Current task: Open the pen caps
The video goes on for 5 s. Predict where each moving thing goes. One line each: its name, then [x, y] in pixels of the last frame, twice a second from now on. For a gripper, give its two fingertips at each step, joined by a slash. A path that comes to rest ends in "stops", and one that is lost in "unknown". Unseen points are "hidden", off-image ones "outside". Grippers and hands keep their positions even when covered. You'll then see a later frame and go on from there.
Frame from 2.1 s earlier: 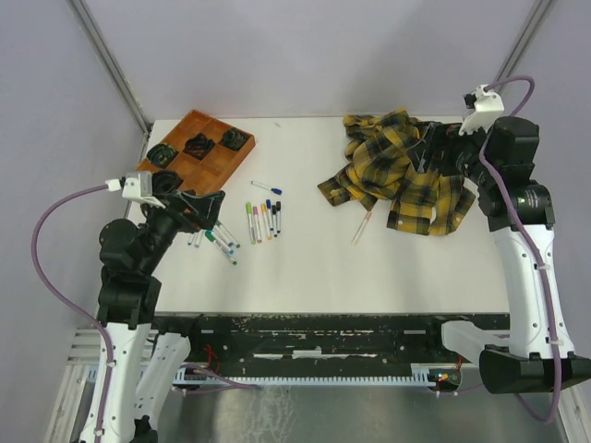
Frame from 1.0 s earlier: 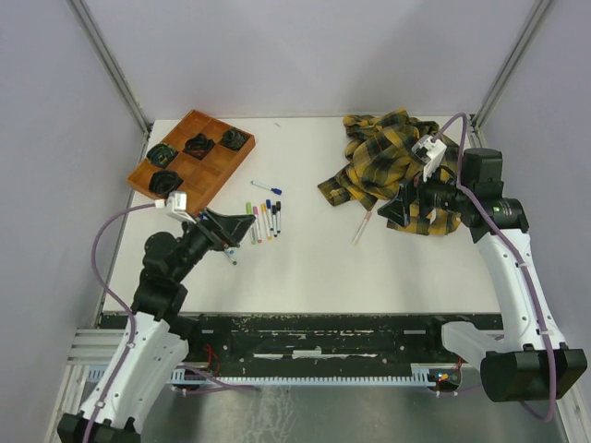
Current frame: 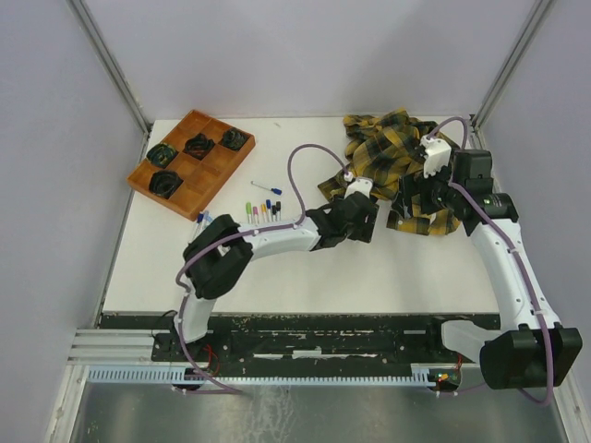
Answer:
white pen with peach tip: hidden hidden hidden hidden hidden [312, 230] [308, 215] [314, 213] [317, 213] [318, 215] [319, 224]
peach pen cap: hidden hidden hidden hidden hidden [312, 208] [304, 193] [310, 191] [315, 194] [313, 196] [311, 206]
robot's left gripper: [347, 223]/[368, 229] [352, 229]/[365, 234] [356, 231]/[361, 233] [344, 237]/[344, 237] [325, 236]/[325, 236] [312, 231]/[312, 231] [309, 221]/[309, 221] [316, 219]/[316, 219] [322, 222]/[322, 222] [316, 220]/[322, 226] [288, 215]/[298, 223]
robot's right gripper: [394, 204]/[422, 194] [399, 198]/[428, 191] [398, 198]/[427, 191] [391, 199]/[419, 192] [367, 211]/[381, 202] [338, 223]/[341, 215] [322, 240]/[318, 224] [315, 244]/[313, 234] [314, 240]/[313, 235] [314, 240]/[314, 238] [319, 248]/[319, 246]

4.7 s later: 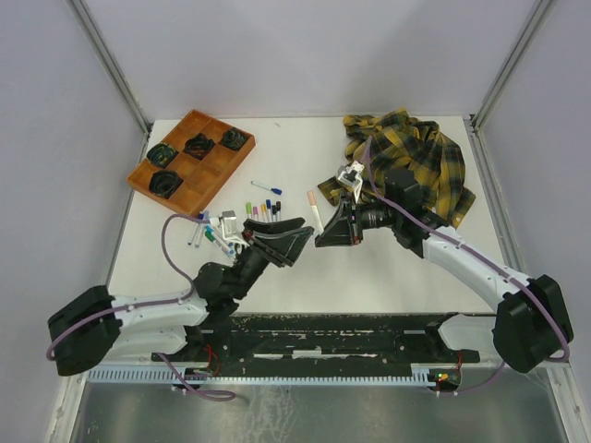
white pen with peach tip: [318, 217] [319, 231] [320, 237] [318, 237] [316, 237] [314, 236] [315, 239] [312, 238] [311, 240] [322, 235] [336, 234]
peach pen cap: [311, 197] [310, 215] [310, 220] hidden hidden hidden hidden hidden hidden hidden hidden
robot's left gripper: [303, 218]/[311, 226] [300, 221]/[310, 229] [326, 229]/[326, 230] [320, 226]/[320, 226] [319, 221]/[319, 221] [302, 213]/[307, 219] [307, 219]/[309, 222] [309, 220]/[309, 221] [258, 161]/[258, 161] [269, 172]/[270, 171] [292, 193]/[294, 192]
robot's right gripper: [315, 242]/[315, 240] [322, 255]/[322, 254] [324, 262]/[323, 260] [315, 255]/[315, 250] [310, 246]/[310, 246] [314, 254]/[313, 253] [316, 259]/[315, 257] [315, 258]/[315, 257] [311, 259]/[311, 258] [325, 249]/[325, 247] [340, 243]/[341, 241]

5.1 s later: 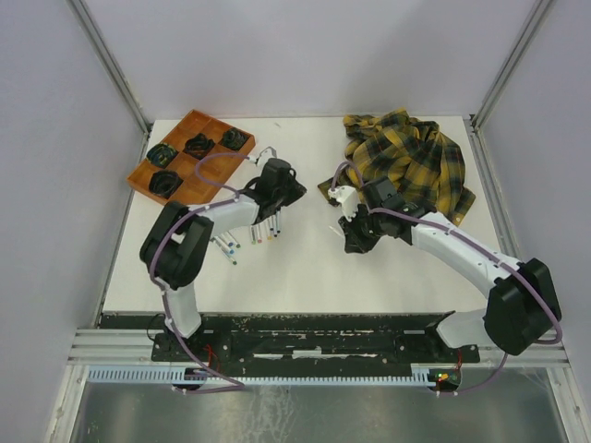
white pen with peach tip: [341, 235] [340, 251] [338, 255] [338, 258] stops
robot's left gripper: [301, 190]/[302, 189] [295, 188]/[297, 187] [290, 187]/[291, 186] [289, 188]/[293, 186] [289, 188]/[294, 185] [282, 181]/[289, 177] [260, 215]/[272, 212] [254, 204]/[272, 201] [262, 179]/[275, 173] [264, 184]/[274, 179] [263, 188]/[271, 185]
robot's right gripper: [347, 248]/[348, 247] [344, 265]/[346, 264] [341, 267]/[343, 266] [339, 265]/[341, 264] [338, 266]/[342, 264] [337, 266]/[342, 263] [338, 265]/[346, 260] [335, 241]/[345, 228] [340, 230]/[349, 217] stops

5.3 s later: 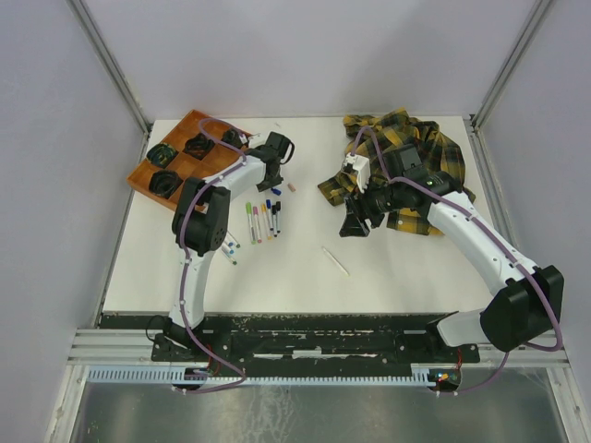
white pen with blue tip: [264, 186] [266, 186] [270, 180] [288, 205] [315, 254] [329, 278] [332, 284] [332, 287] [336, 281] [331, 262] [322, 247]
blue pen cap: [276, 191] [271, 195] [274, 190] [286, 218] [305, 269] [319, 290] [322, 296] [322, 298] [324, 289] [316, 263] [307, 242]
robot's left gripper: [264, 188]/[269, 185] [266, 186]/[266, 186] [268, 177]/[268, 177] [282, 219]/[282, 218] [314, 257]/[315, 257] [333, 284]/[333, 284] [335, 287]/[336, 287] [336, 288]/[337, 288] [325, 267]/[330, 276] [292, 231]/[304, 241] [291, 226]/[298, 224]
robot's right gripper: [340, 233]/[349, 220] [341, 232]/[350, 219] [340, 233]/[348, 220] [340, 243]/[344, 227] [349, 275]/[341, 251] [349, 286]/[338, 265] [344, 289]/[337, 280] [341, 284]/[340, 283] [343, 278]/[342, 277] [338, 263]/[338, 261] [325, 251]/[325, 249]

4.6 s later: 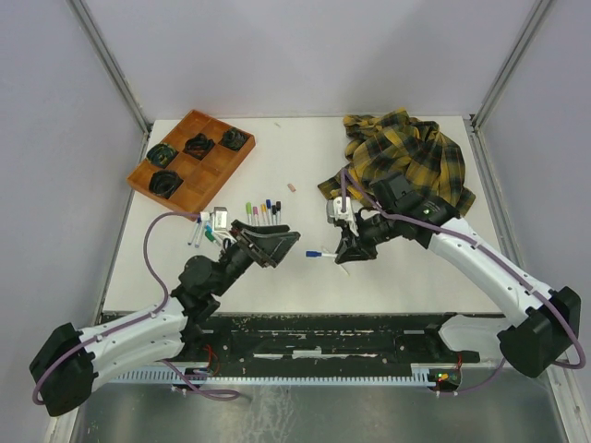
white pen with blue tip: [329, 255] [320, 244] [319, 239] [319, 238] [321, 237] [321, 231] [318, 226] [324, 227] [335, 222] [344, 216] [344, 216]
blue pen cap: [313, 254] [304, 237] hidden hidden [304, 231] hidden hidden hidden hidden hidden hidden
robot's left gripper: [289, 226]/[298, 232] [294, 227]/[301, 225] [306, 229]/[309, 228] [305, 226]/[307, 225] [309, 223]/[309, 223] [312, 222]/[312, 222] [301, 200]/[301, 200] [249, 157]/[249, 157] [285, 177]/[285, 177] [302, 177]/[302, 176] [299, 181]/[300, 181]
robot's right gripper: [335, 259]/[335, 257] [323, 250]/[323, 248] [321, 244]/[322, 243] [320, 244]/[321, 243] [319, 247]/[320, 242] [319, 245]/[319, 245] [309, 224]/[309, 224] [318, 244]/[318, 244] [337, 224]/[337, 224] [341, 220]/[341, 220] [342, 220]/[342, 220]

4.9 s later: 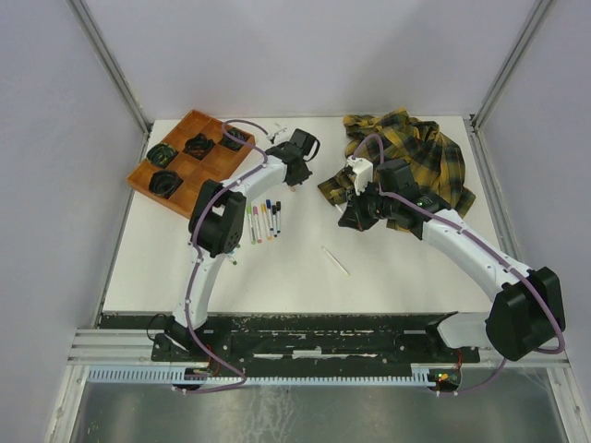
white pen with blue tip: [344, 216] [344, 216] [344, 216] [351, 230] [349, 242] [342, 251] [338, 255] stops
robot's left gripper: [300, 180]/[300, 180] [296, 185]/[301, 183] [296, 185]/[302, 183] [288, 178]/[295, 175] [274, 209]/[281, 209] [267, 223]/[275, 224] [266, 227]/[275, 229] [270, 233]/[280, 233] [278, 223]/[287, 222] [282, 214]/[286, 214] [280, 216]/[283, 216]
robot's right gripper: [342, 220]/[342, 220] [342, 220]/[342, 220] [342, 220]/[342, 220] [346, 228]/[346, 228] [347, 249]/[347, 249] [341, 256]/[342, 255] [339, 255]/[342, 253] [339, 252]/[344, 248] [344, 234]/[348, 230] stops

